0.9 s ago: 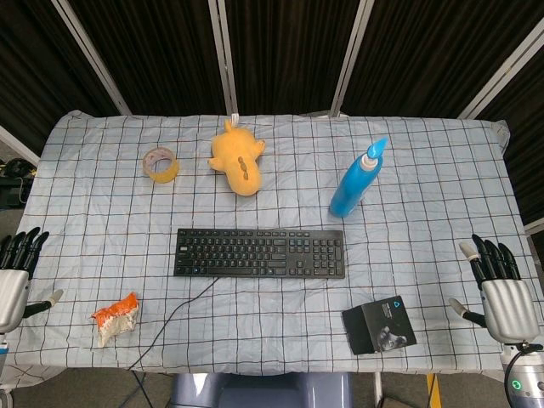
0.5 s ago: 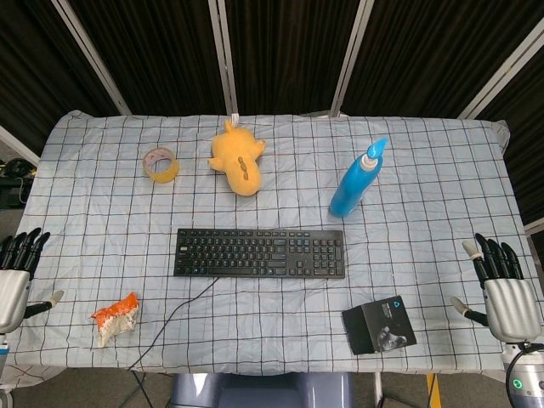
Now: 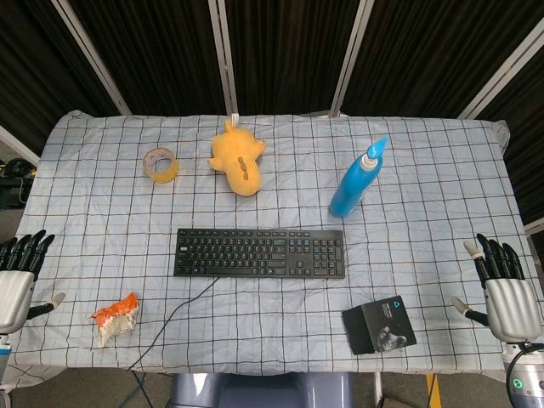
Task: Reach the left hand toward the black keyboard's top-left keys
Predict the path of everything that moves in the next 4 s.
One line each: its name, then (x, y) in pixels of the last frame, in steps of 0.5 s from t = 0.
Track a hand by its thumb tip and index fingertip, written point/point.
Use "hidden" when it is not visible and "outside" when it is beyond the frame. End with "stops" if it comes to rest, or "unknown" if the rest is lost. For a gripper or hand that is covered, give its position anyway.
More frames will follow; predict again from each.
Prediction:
left robot hand: (64, 295)/(54, 235) (97, 292)/(107, 242) (129, 294)/(152, 254) (155, 299)/(176, 266) (167, 300)/(183, 271) (169, 299)/(185, 272) (171, 299)/(187, 271) (172, 299)/(189, 272) (173, 292)/(189, 263)

